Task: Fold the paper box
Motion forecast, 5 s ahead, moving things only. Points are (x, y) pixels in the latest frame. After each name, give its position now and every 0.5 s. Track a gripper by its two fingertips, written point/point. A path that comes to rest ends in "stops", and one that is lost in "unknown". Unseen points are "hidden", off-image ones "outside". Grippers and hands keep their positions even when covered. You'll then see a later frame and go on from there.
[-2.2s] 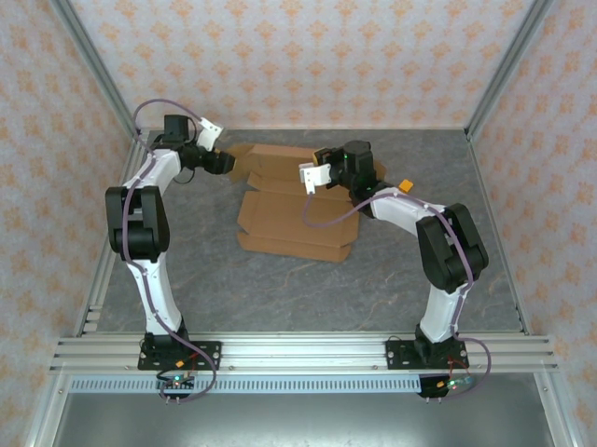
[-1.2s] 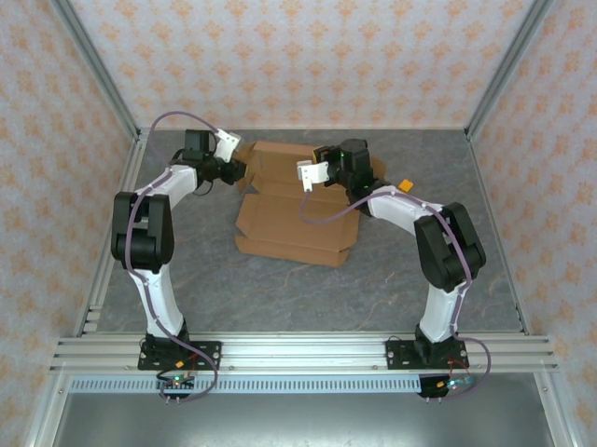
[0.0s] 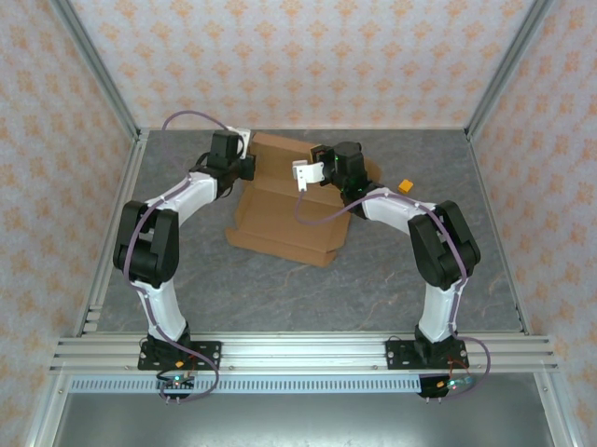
brown cardboard box: (298, 198) (299, 203) (301, 202) (302, 202) (299, 203) (293, 202) (290, 203) (299, 204) (303, 206) (306, 207) (308, 206)
robot's left gripper: (247, 159)/(248, 160) (248, 163)/(249, 163) (252, 165)/(256, 164) (256, 166)/(264, 164) (235, 179)/(255, 176) (242, 210)/(254, 206) (233, 210)/(242, 206) (223, 204)/(239, 195) (185, 164)/(201, 159) (229, 169)/(241, 168) (240, 182)/(250, 183)

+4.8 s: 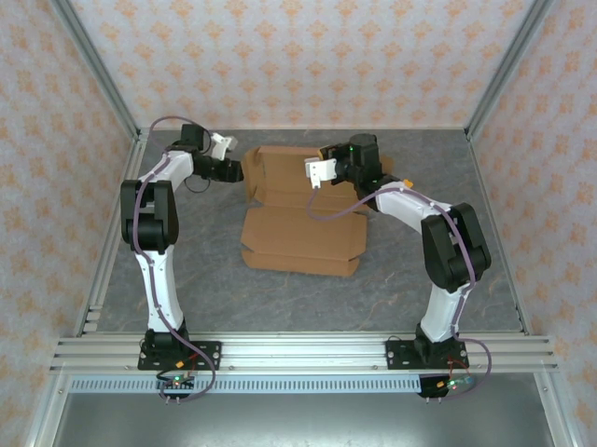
robot's left gripper: (238, 174)/(248, 175) (240, 180)/(250, 183) (248, 171)/(257, 176) (257, 169)/(265, 175) (258, 167)/(267, 172) (259, 166)/(267, 169) (257, 162)/(264, 164) (256, 161)/(263, 162) (252, 159)/(260, 160) (250, 160)/(263, 159) (247, 167)/(264, 167)

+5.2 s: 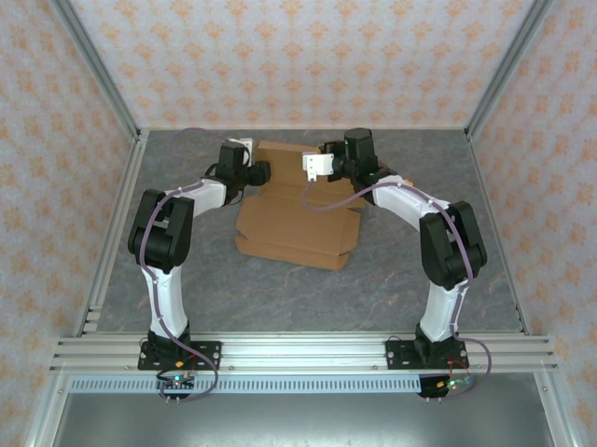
robot's left gripper: (249, 168)/(266, 168) (251, 169)/(264, 168) (256, 165)/(269, 165) (254, 175)/(268, 174) (256, 171)/(265, 170) (258, 169)/(264, 169) (256, 169)/(262, 168) (249, 170)/(263, 167) (238, 165)/(260, 166) (246, 171)/(267, 174) (246, 185)/(264, 189)

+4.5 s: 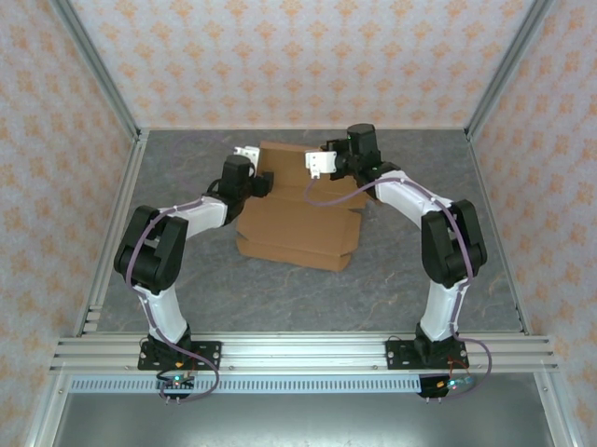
robot's left gripper: (246, 170)/(267, 173) (245, 185)/(264, 189) (246, 178)/(262, 181) (246, 178)/(262, 181) (247, 177)/(261, 178) (245, 192)/(258, 193) (242, 192)/(257, 192) (245, 177)/(257, 179) (248, 171)/(253, 171) (252, 169)/(254, 169) (235, 176)/(254, 174)
robot's right gripper: (320, 152)/(320, 152) (320, 157)/(320, 157) (319, 157)/(319, 157) (319, 158)/(319, 158) (319, 155)/(319, 155) (315, 160)/(315, 160) (313, 162)/(313, 162) (313, 163)/(313, 163) (313, 158)/(313, 158) stops

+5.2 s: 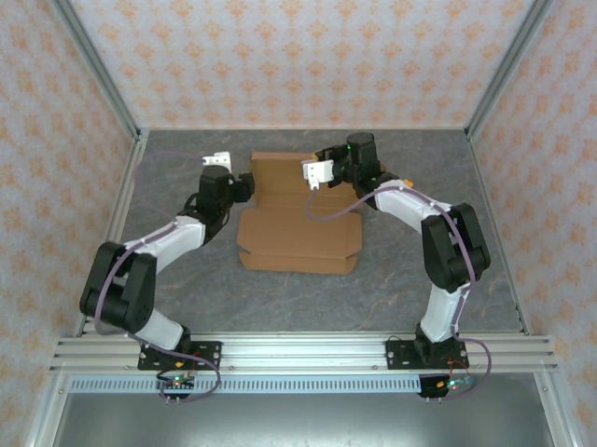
brown cardboard box: (303, 211) (302, 210) (302, 208) (301, 207) (300, 206) (300, 206) (298, 204) (294, 202) stops
robot's left gripper: (225, 177)/(246, 175) (222, 145)/(245, 149) (232, 171)/(252, 174) (243, 164)/(253, 166) (250, 163)/(253, 163) (251, 162)/(252, 162) (247, 161)/(248, 161) (241, 158)/(242, 158) (239, 161)/(240, 161) stops
robot's right gripper: (314, 157)/(314, 157) (312, 156)/(312, 156) (311, 153)/(311, 153) (312, 153)/(312, 153) (313, 153)/(313, 153) (312, 151)/(312, 151) (311, 157)/(311, 146) (315, 161)/(324, 128) (323, 137)/(352, 122) (325, 131)/(350, 136) (326, 144)/(346, 149)

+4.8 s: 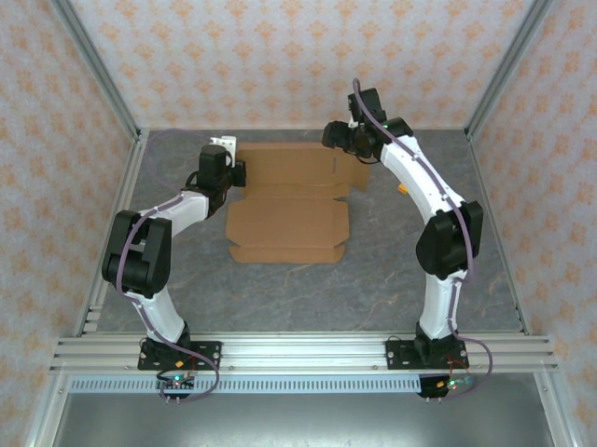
robot's right gripper: (329, 139)/(351, 145) (325, 144)/(341, 150) (323, 147)/(332, 152) (328, 146)/(346, 157) (341, 170)/(363, 179) (335, 189)/(353, 196) (333, 185)/(347, 191) (329, 182)/(336, 185) (323, 185)/(330, 187) (331, 176)/(346, 181) (382, 157)/(401, 162)

